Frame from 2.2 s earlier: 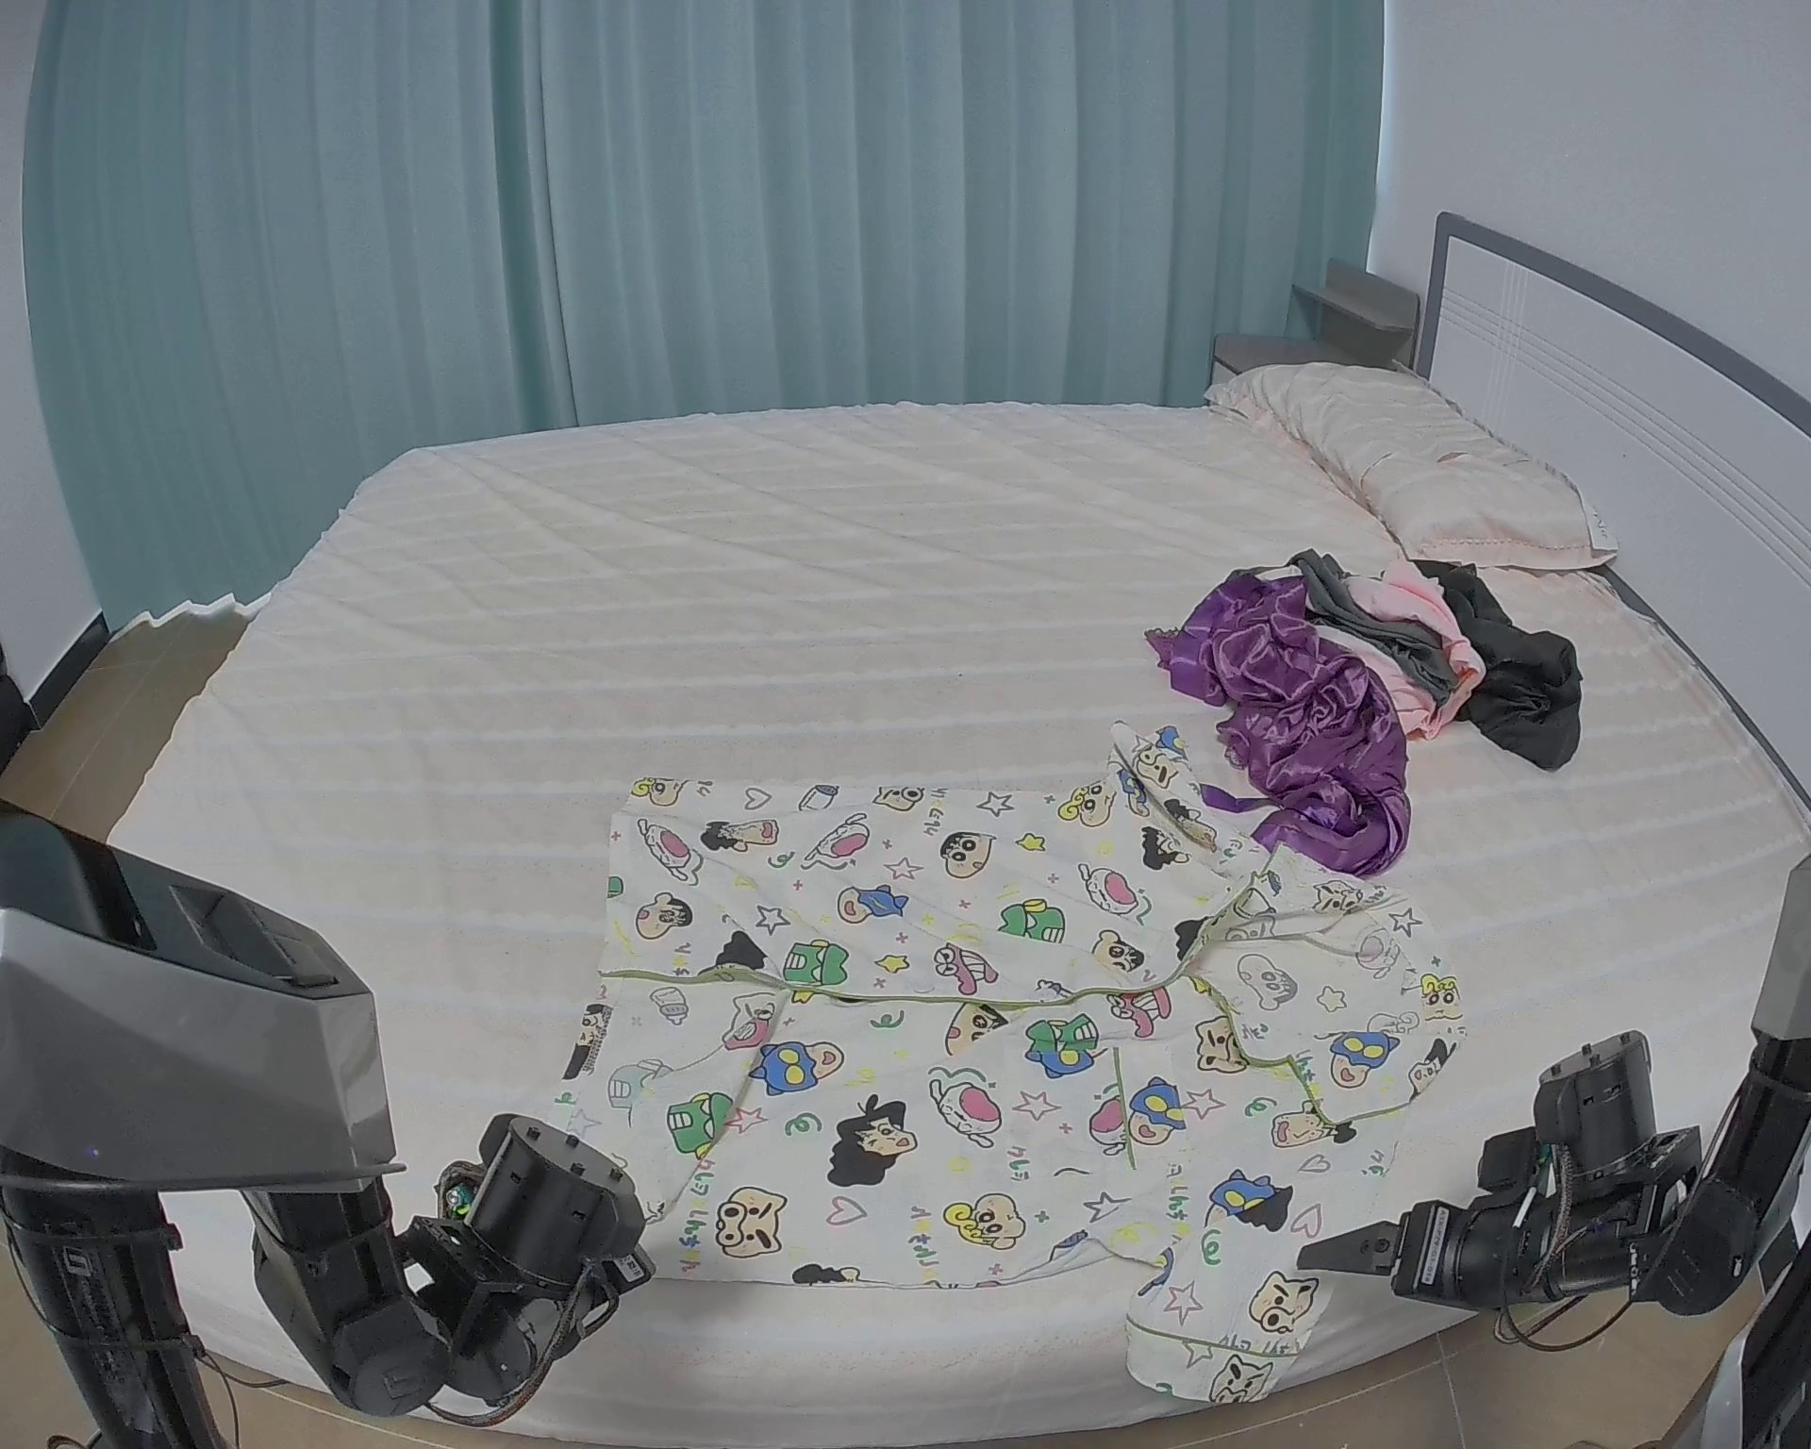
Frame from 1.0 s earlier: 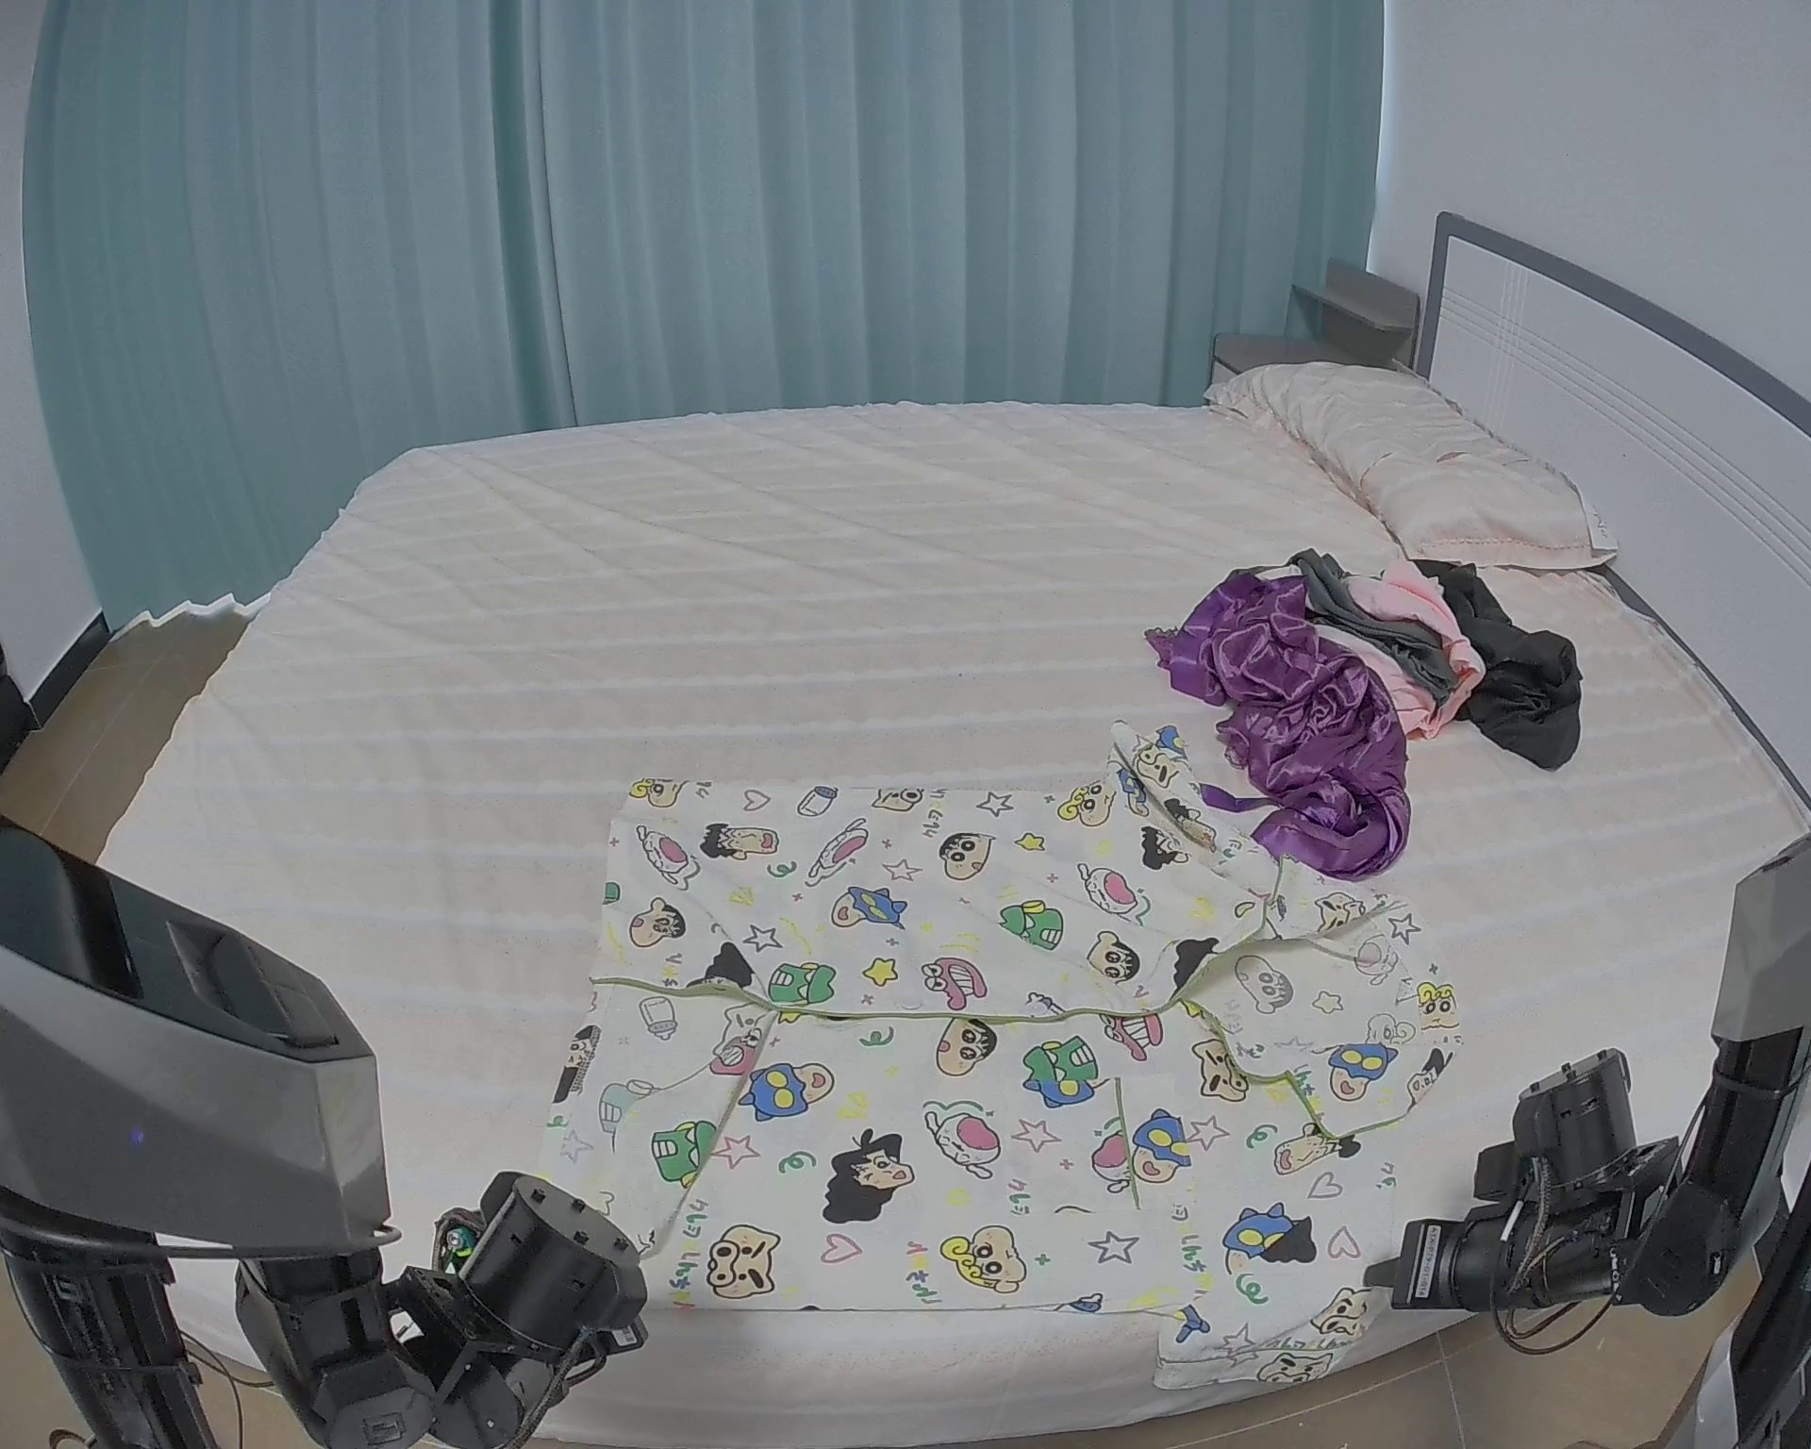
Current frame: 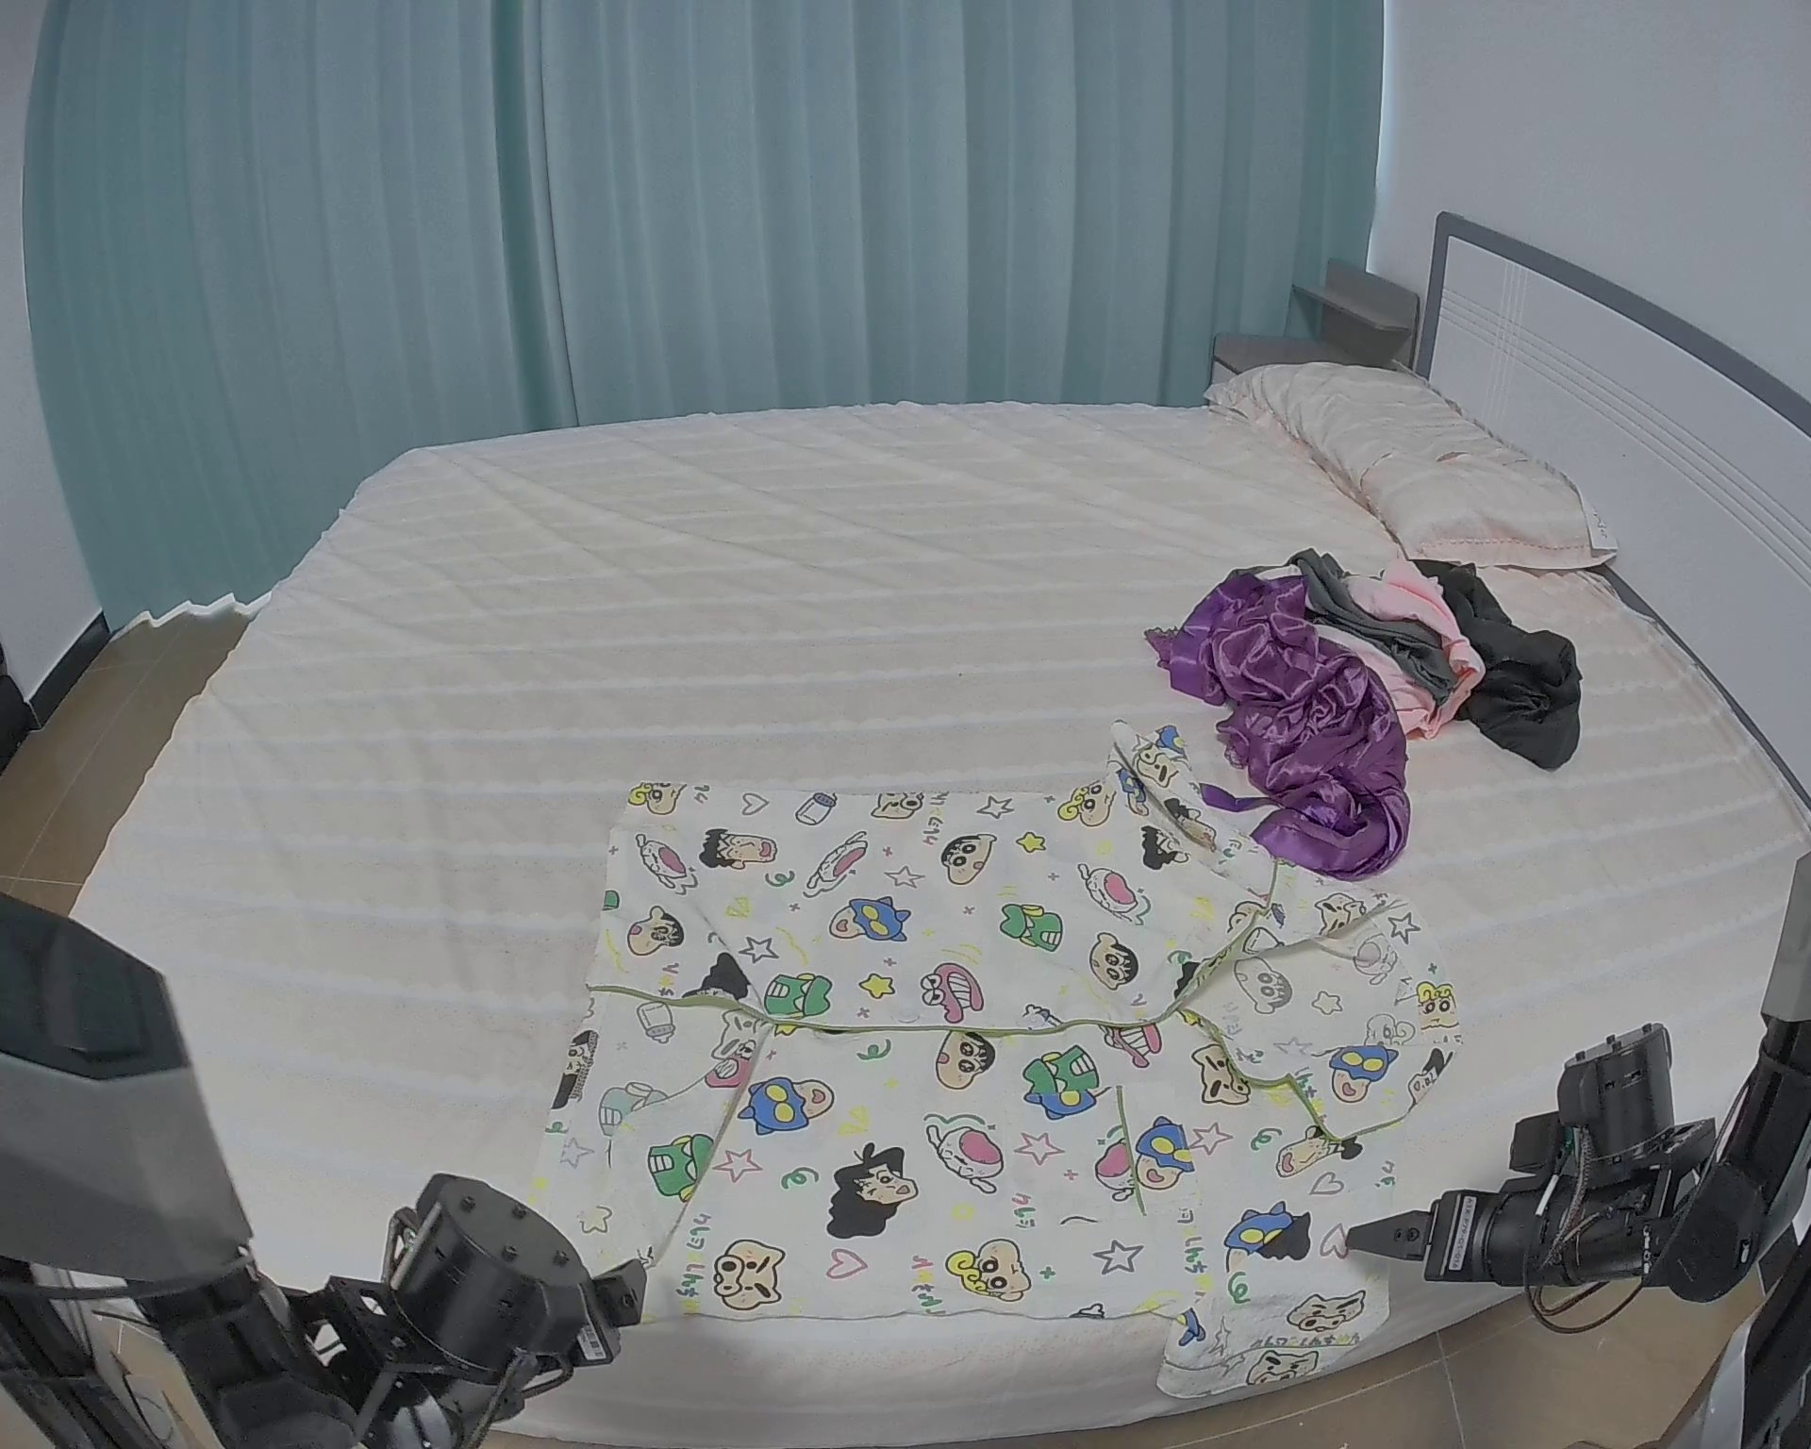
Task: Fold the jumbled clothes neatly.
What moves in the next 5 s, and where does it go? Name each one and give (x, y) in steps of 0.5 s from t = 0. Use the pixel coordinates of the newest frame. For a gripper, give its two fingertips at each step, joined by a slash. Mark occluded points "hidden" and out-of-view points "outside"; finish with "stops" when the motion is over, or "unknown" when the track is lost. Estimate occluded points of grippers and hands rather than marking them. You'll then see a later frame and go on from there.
robot's left gripper: (486, 1290)/(630, 1271) (538, 1179)/(674, 1125) (574, 1183)/(695, 1114) (603, 1108)/(610, 1104) (530, 1021)/(535, 1016) (517, 1024)/(536, 1009) (471, 1029)/(564, 946) (560, 990)/(651, 908) (591, 1008)/(681, 932) (600, 965)/(605, 961) (583, 999)/(589, 995)

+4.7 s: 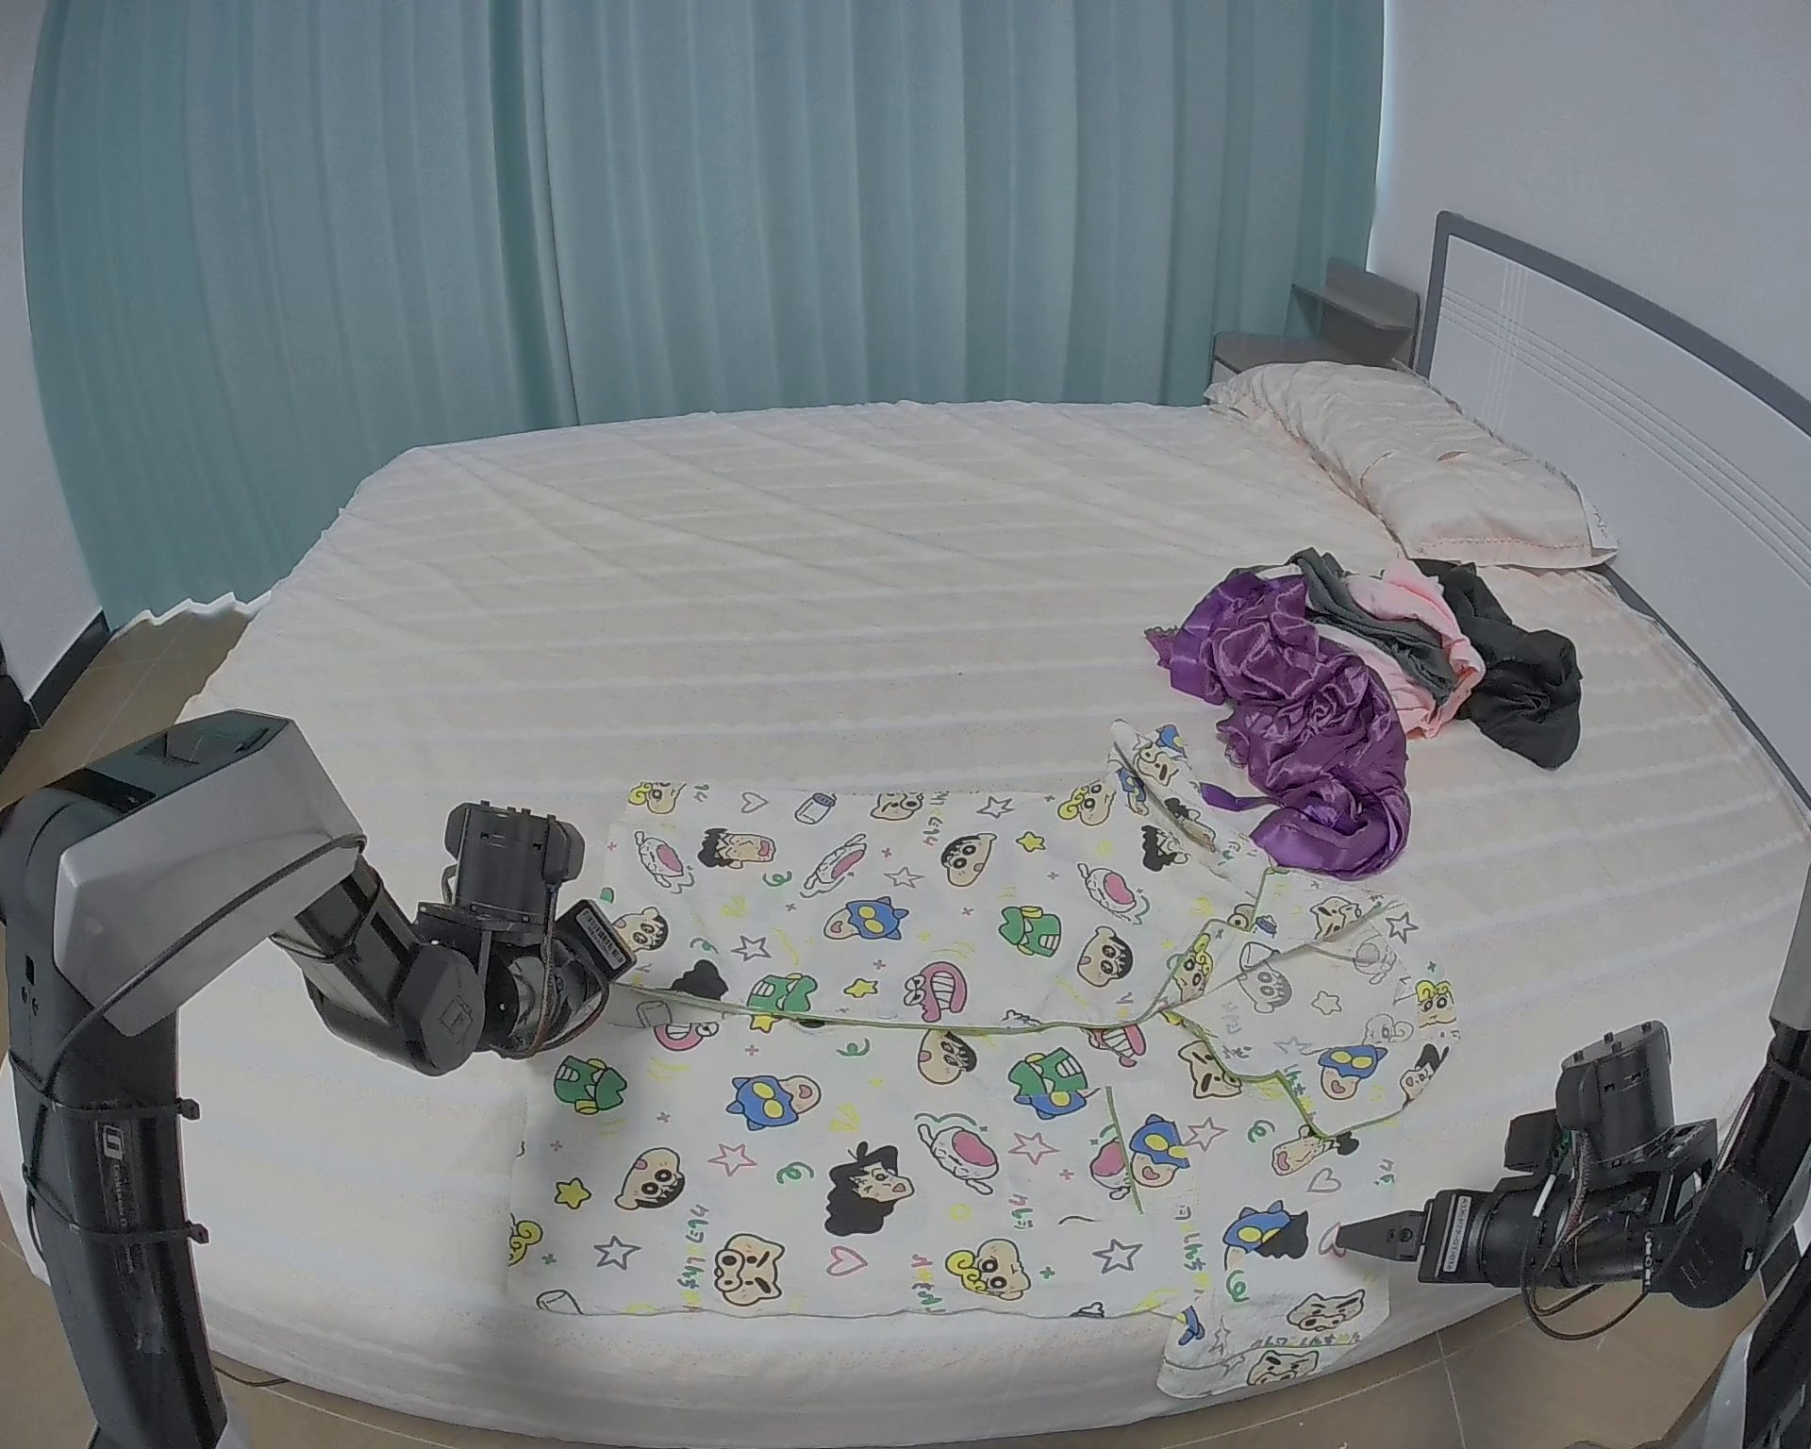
white cartoon-print pajama shirt: (993, 1061) (991, 1061) (990, 1061) (990, 1061) (990, 1061) (994, 1111) (986, 1155) (962, 1169) (937, 1183) (923, 1192) (923, 1192)
purple satin garment: (1299, 713) (1299, 713) (1299, 713) (1299, 713) (1299, 713) (1312, 741) (1315, 764) (1300, 771) (1285, 777) stops
robot's left gripper: (587, 972)/(592, 968) (582, 1003)/(588, 999) (533, 1035)/(627, 968) (484, 1060)/(579, 969) (492, 1062)/(578, 959) (508, 1076)/(592, 971) (508, 1084)/(593, 979) (527, 1097)/(614, 993) (520, 1109)/(607, 1004) (512, 1117)/(597, 1008) (510, 1129)/(595, 1021)
robot's right gripper: (1343, 1234)/(1443, 1242) (1343, 1233)/(1444, 1241) (1345, 1230)/(1445, 1238) (1350, 1215)/(1448, 1226) (1351, 1214)/(1449, 1224) (1346, 1215)/(1445, 1226) (1344, 1216)/(1443, 1226) (1350, 1187)/(1445, 1208) (1286, 993)/(1375, 1050) (1140, 839)/(1251, 878) (1109, 883)/(1221, 890)

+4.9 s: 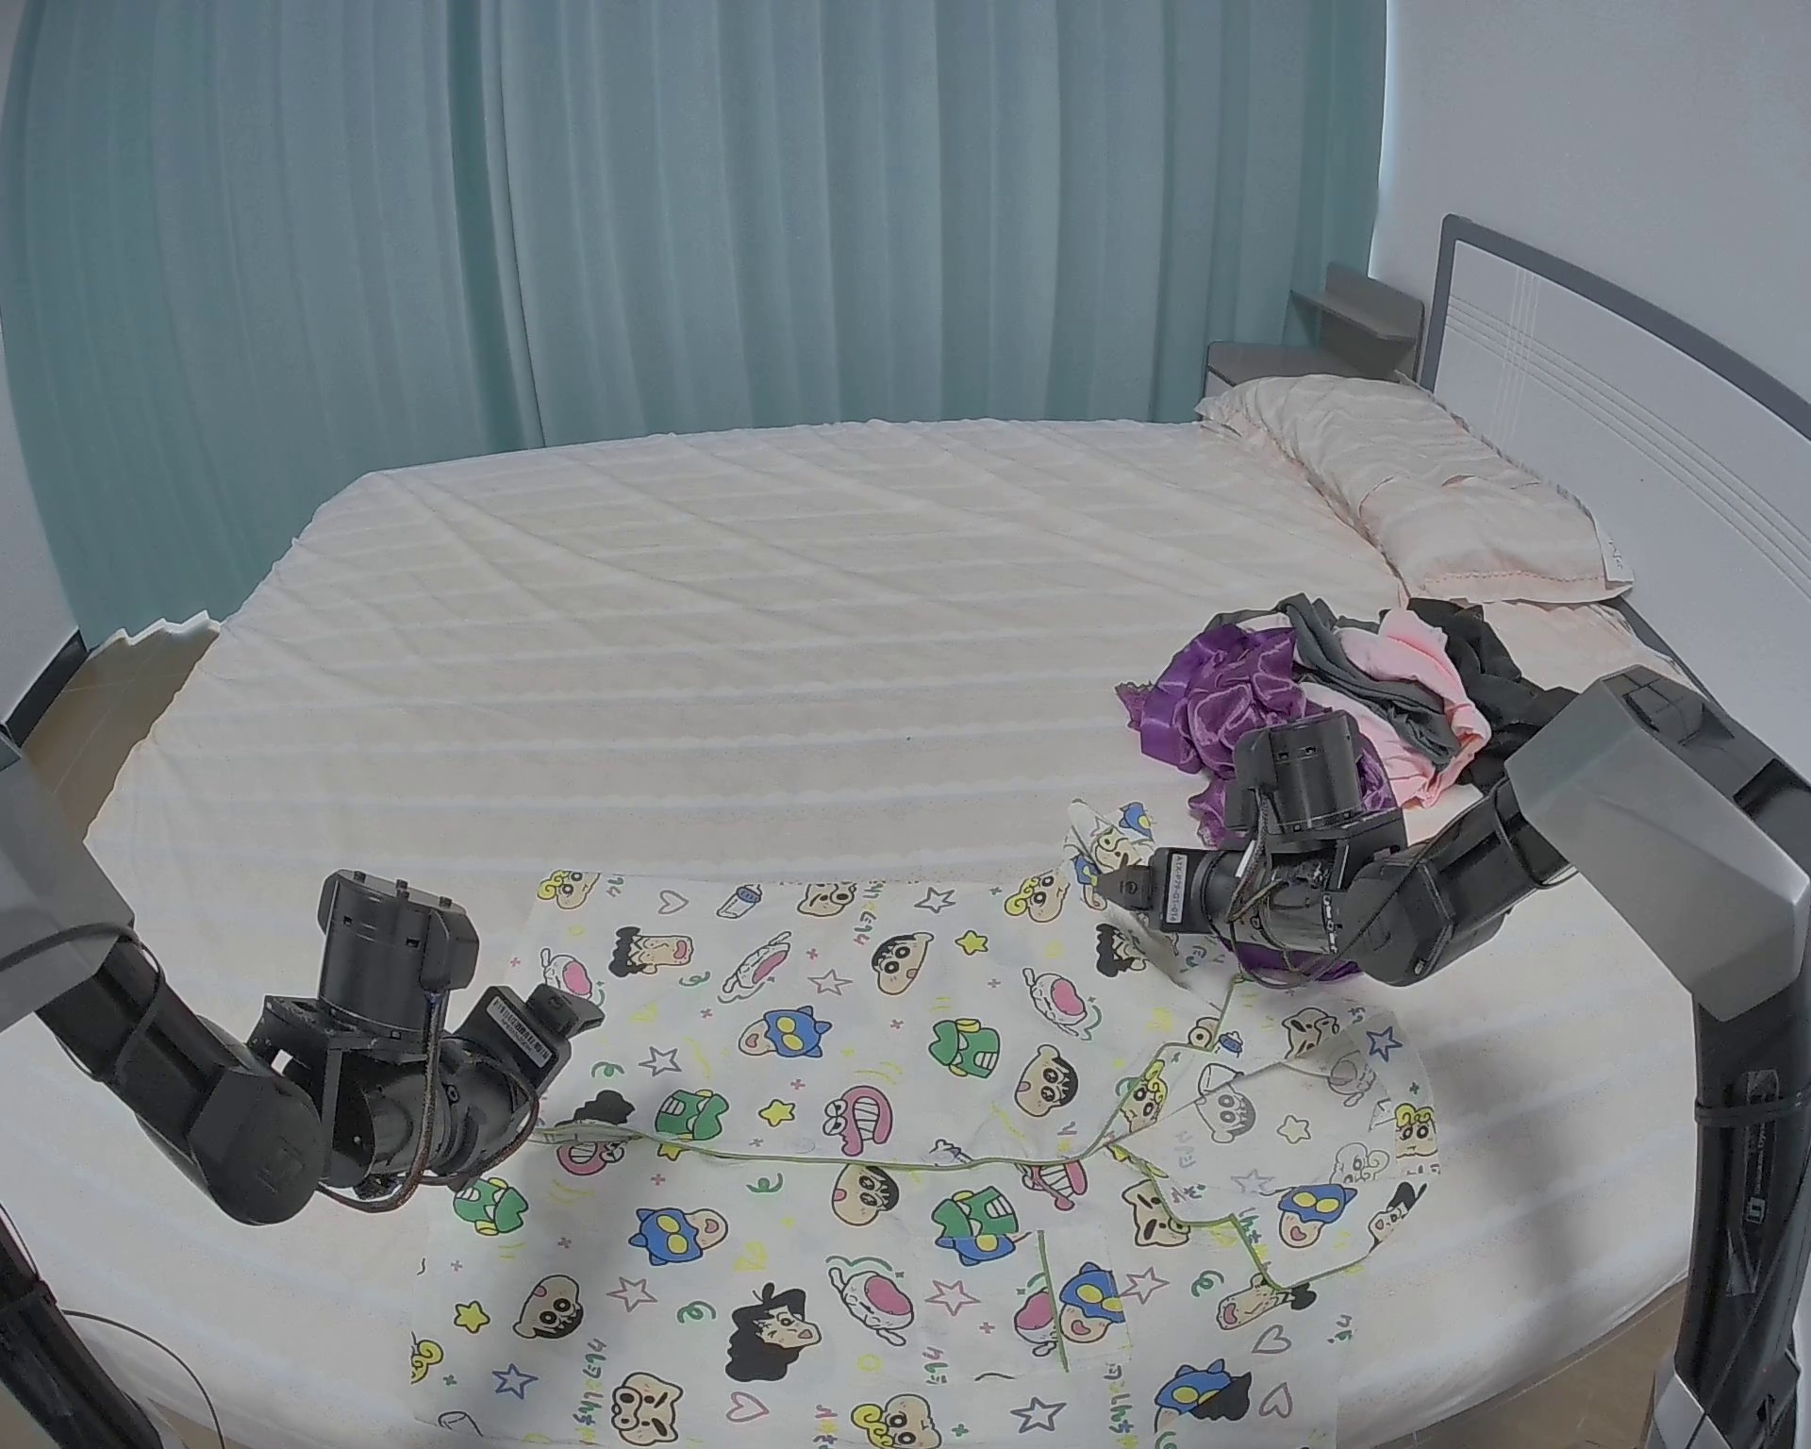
robot's right gripper: (1108, 882)/(1221, 890) (1134, 885)/(1182, 888) (1214, 863)/(1220, 864) (1248, 890)/(1263, 895) (1201, 788)/(1296, 842) (1167, 788)/(1260, 841) (1205, 777)/(1211, 780) (1203, 735)/(1218, 745) (1219, 713)/(1304, 772) (1297, 825)/(1382, 895) (1277, 843)/(1358, 914)

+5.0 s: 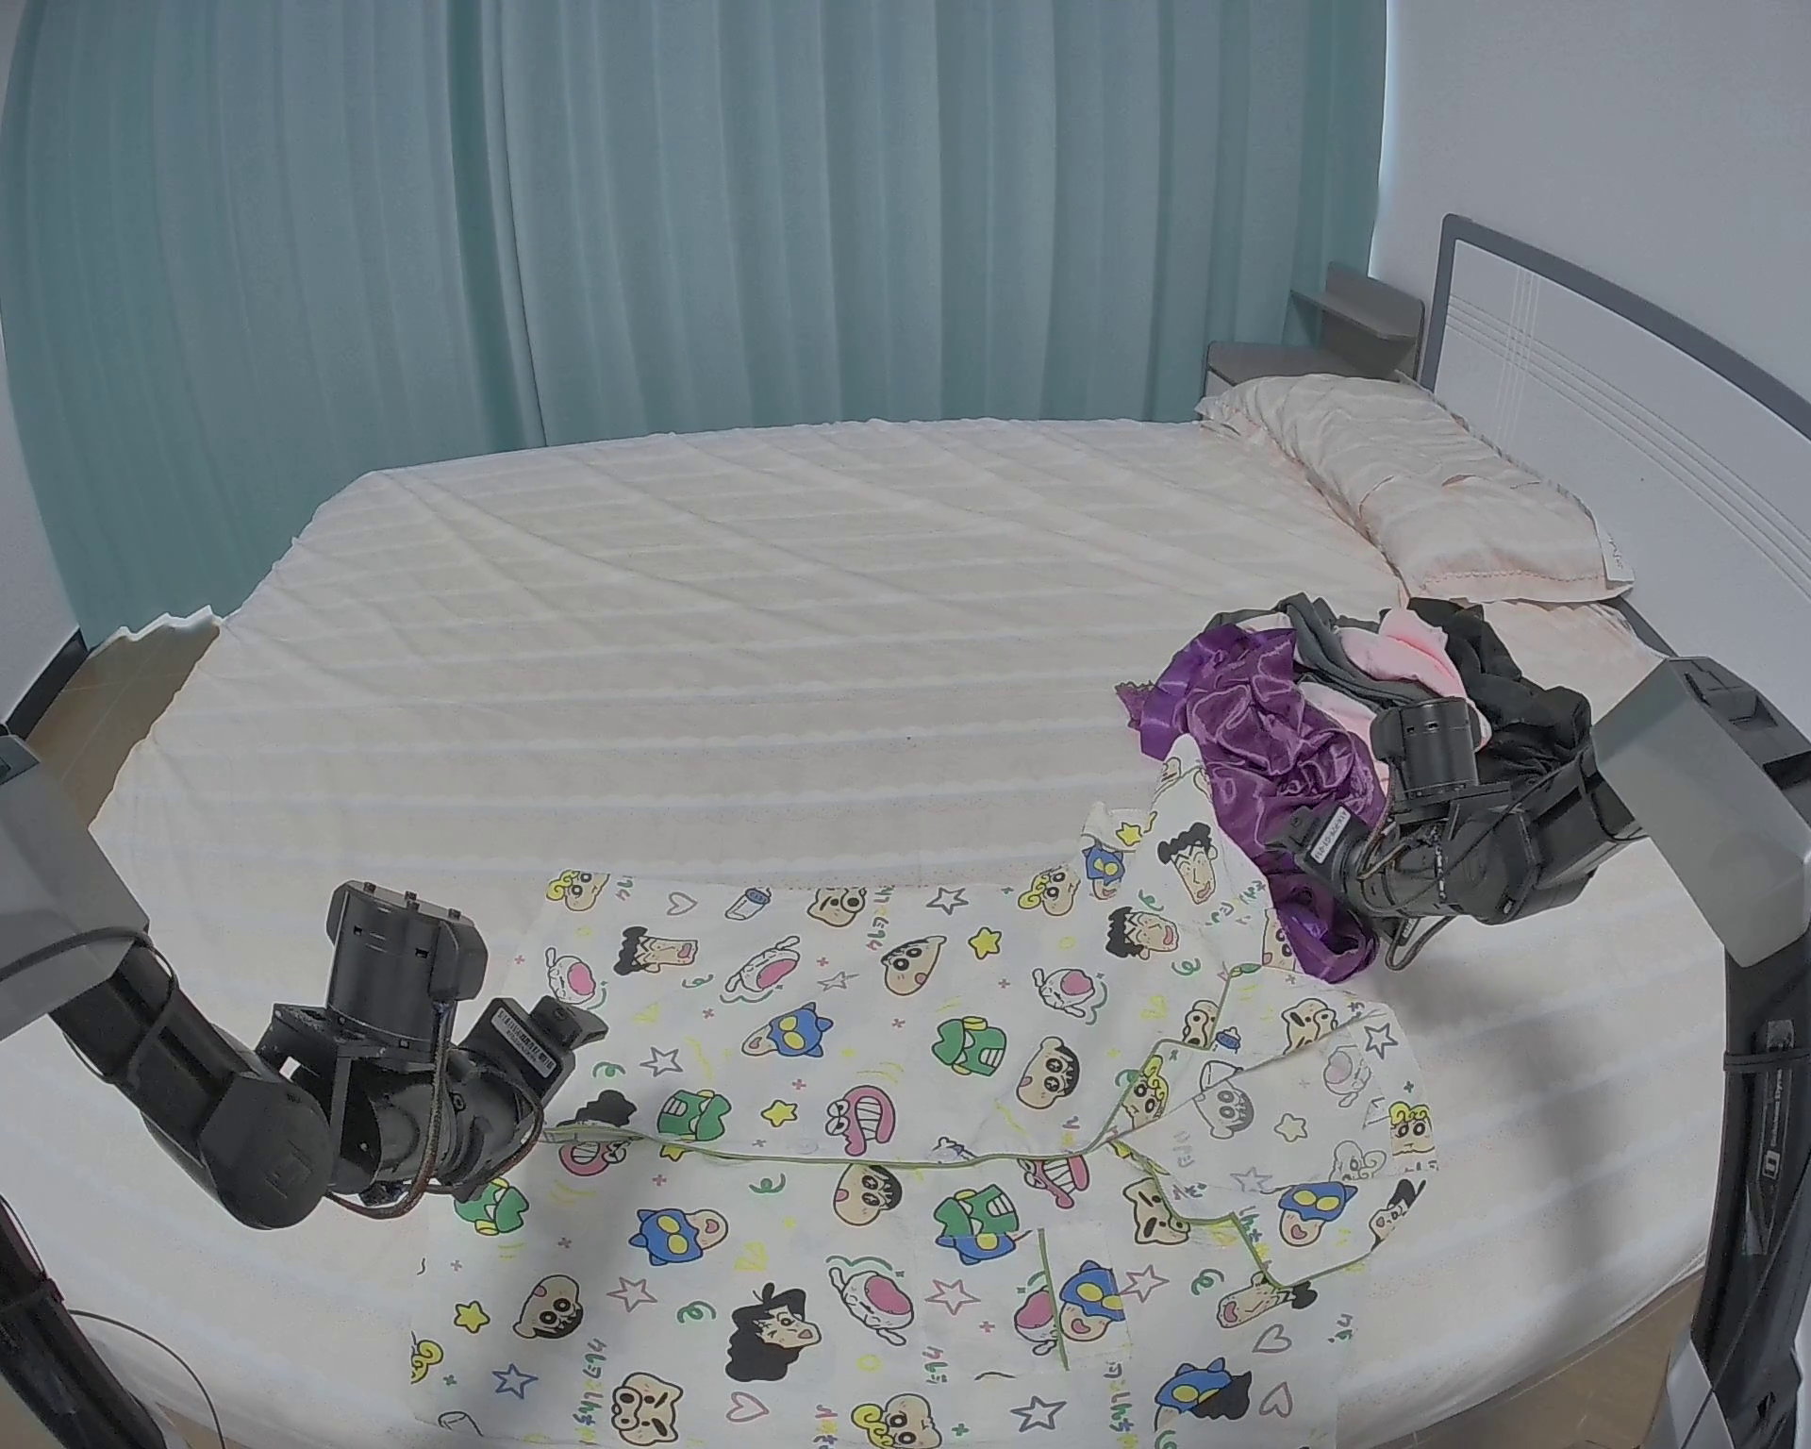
purple satin garment: (1279, 781) (1282, 776) (1324, 767) (1347, 768) (1339, 784) stops
robot's left gripper: (516, 1141)/(599, 1032) (516, 1141)/(599, 1032) (516, 1141)/(599, 1032) (516, 1140)/(599, 1031) (515, 1138)/(598, 1029) (505, 1115)/(585, 1000) (491, 965)/(576, 853) (502, 917)/(597, 854) (527, 908)/(615, 851) (536, 886)/(623, 834) (568, 879)/(600, 860)
robot's right gripper: (1277, 843)/(1358, 914) (1354, 834)/(1358, 838) (1483, 730)/(1487, 734) (1533, 736)/(1543, 748) (1503, 825)/(1576, 888) (1550, 819)/(1617, 897) (1537, 906)/(1594, 1001) (1508, 945)/(1566, 1040) (1493, 969)/(1551, 1061) (1485, 972)/(1542, 1065) (1477, 978)/(1535, 1070)

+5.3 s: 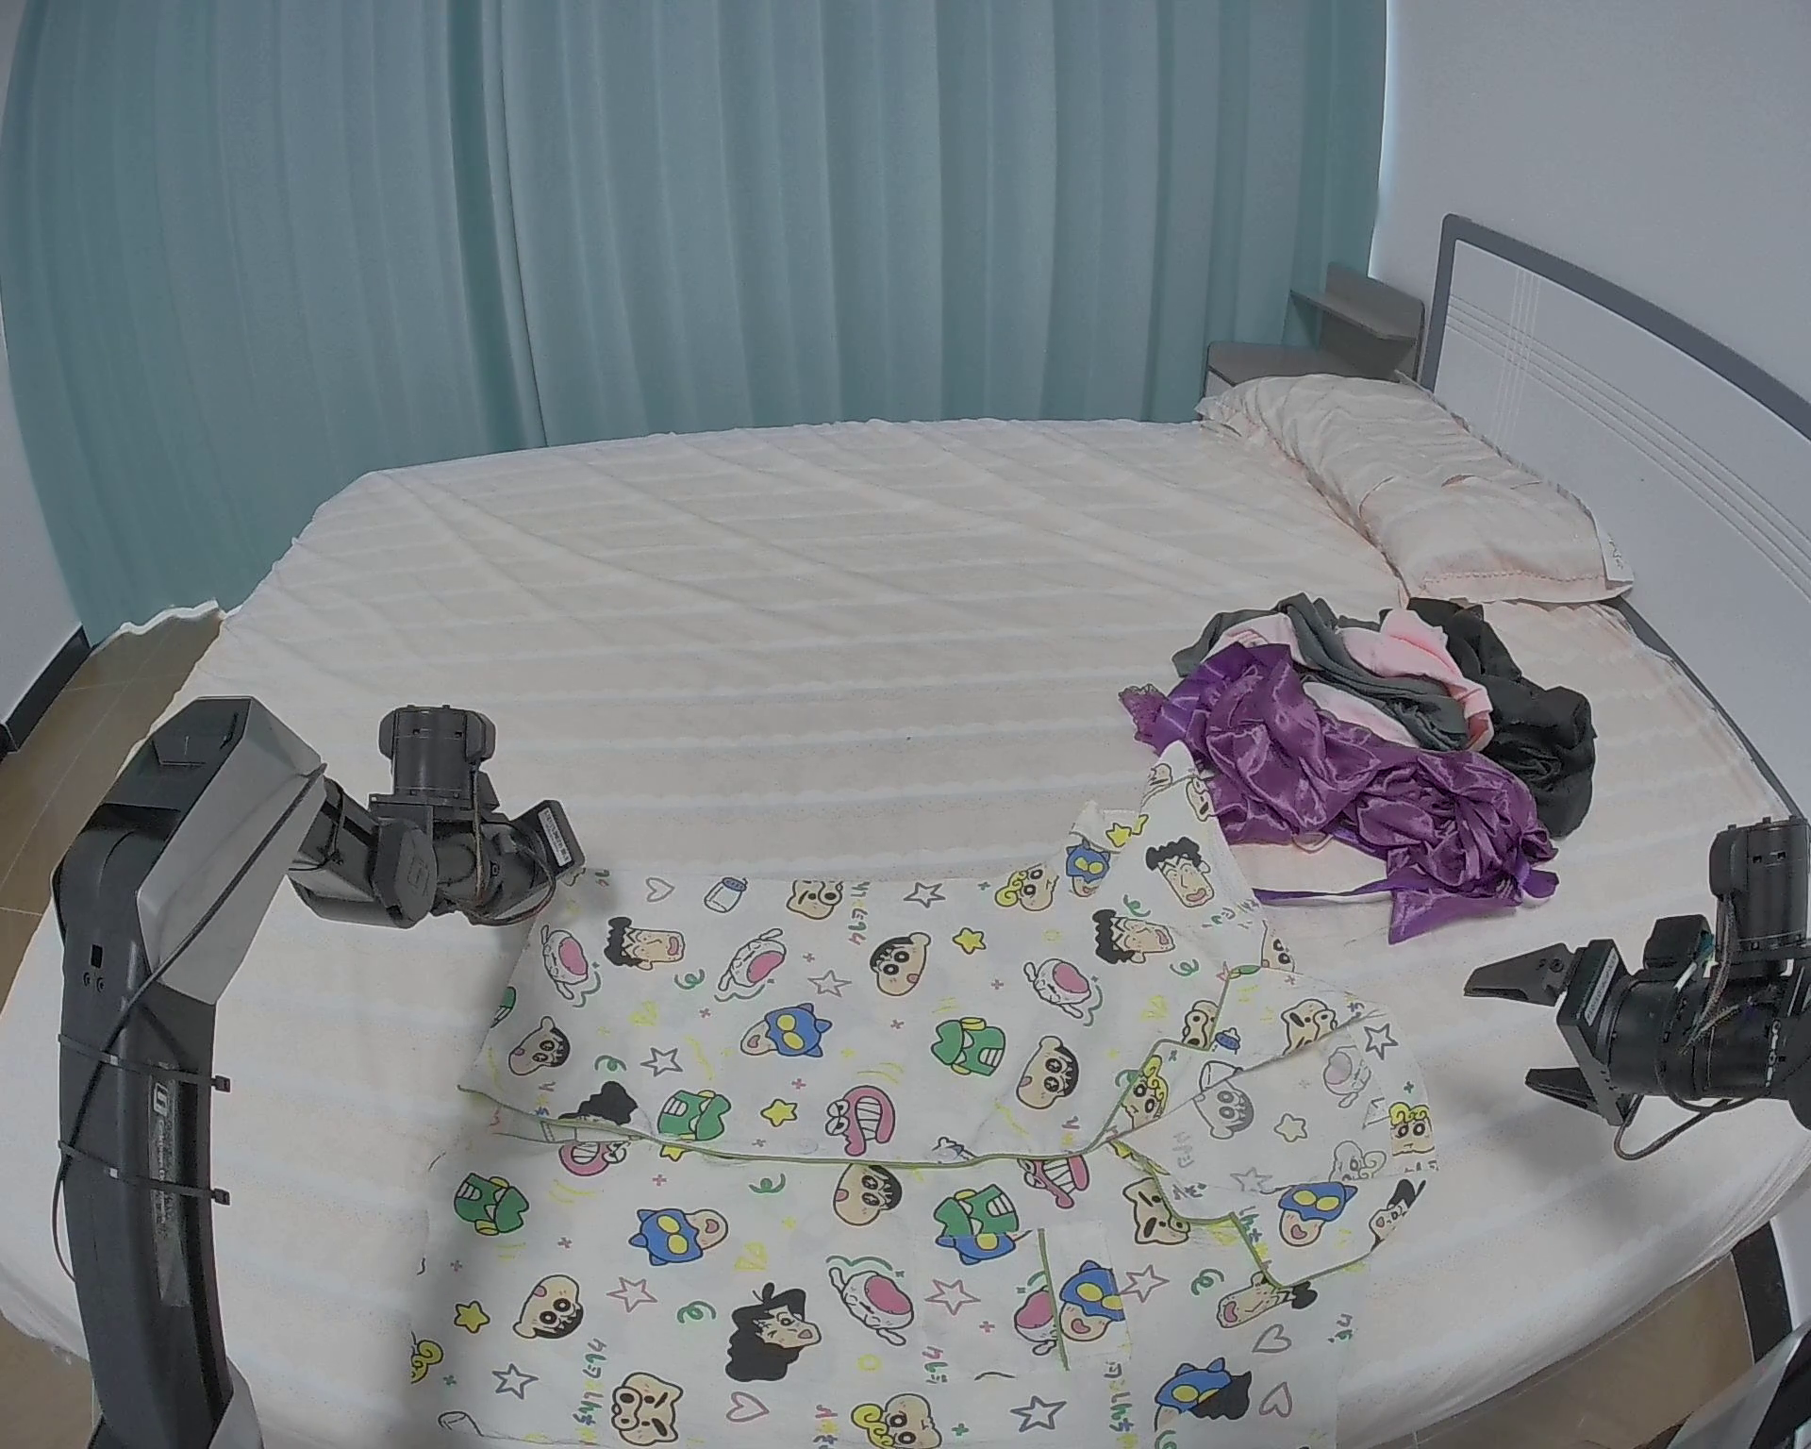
robot's left gripper: (565, 864)/(570, 861) (533, 853)/(538, 849) (512, 859)/(535, 844) (462, 902)/(545, 844) (439, 1035)/(526, 970) (448, 1087)/(534, 1019) (468, 1094)/(538, 1040) (473, 1083)/(479, 1078) (452, 1112)/(458, 1107) (420, 1140)/(479, 1094) (395, 1172)/(481, 1088)
robot's right gripper: (1474, 982)/(1532, 1073) (1472, 987)/(1530, 1078) (1472, 987)/(1531, 1078) (1474, 993)/(1532, 1083) (1482, 999)/(1538, 1088) (1495, 1005)/(1545, 1101) (1495, 1010)/(1545, 1105) (1495, 1010)/(1543, 1105) (1494, 1011)/(1543, 1106) (1494, 1013)/(1543, 1108) (1483, 1040)/(1535, 1131)

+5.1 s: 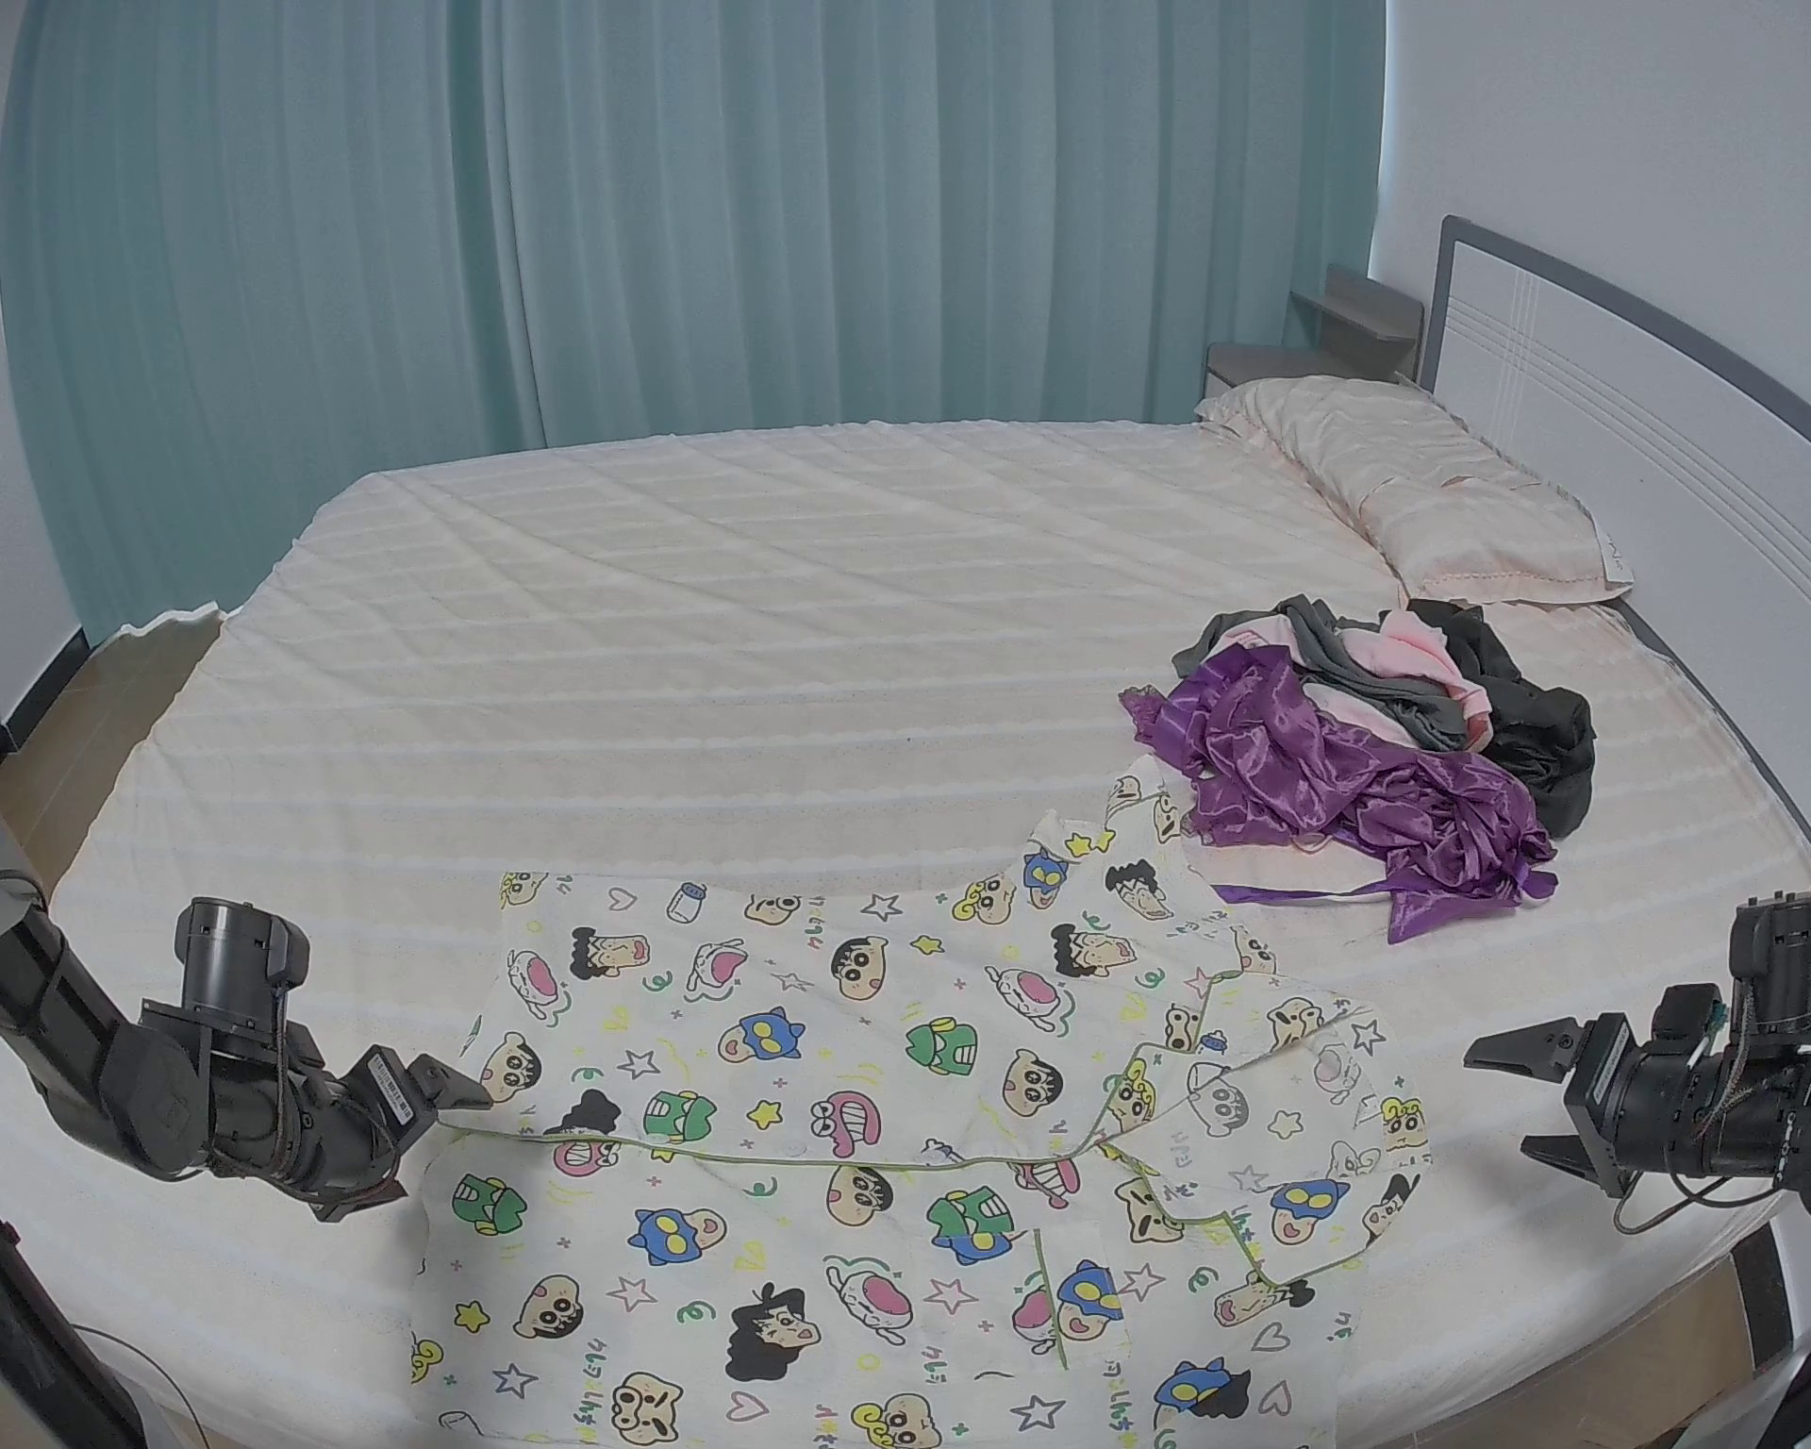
white cartoon-print pajama shirt: (908, 1183) (914, 1107) (915, 1082) (916, 1058) (917, 1049) (917, 1047) (917, 1045) (917, 1039) (917, 1022) (917, 1002) (917, 1005)
purple satin garment: (1339, 784) (1321, 747) (1317, 735) (1312, 723) stops
robot's left gripper: (400, 1185)/(485, 1100) (406, 1225)/(491, 1141) (427, 1301)/(518, 1226) (430, 1299)/(525, 1233) (450, 1307)/(540, 1234) (484, 1283)/(489, 1279) (470, 1238)/(475, 1234) (461, 1211)/(466, 1206) (461, 1199)/(466, 1194) (472, 1178)/(477, 1173) (474, 1182)/(479, 1178)
robot's right gripper: (1474, 1051)/(1528, 1139) (1470, 1062)/(1524, 1146) (1469, 1068)/(1524, 1150) (1460, 1075)/(1519, 1154) (1459, 1076)/(1519, 1155) (1451, 1088)/(1512, 1165) (1367, 1145)/(1451, 1194) (1267, 1156)/(1342, 1187) (1300, 1057)/(1305, 1059) (1253, 985)/(1334, 1029) (1315, 1001)/(1402, 1052)

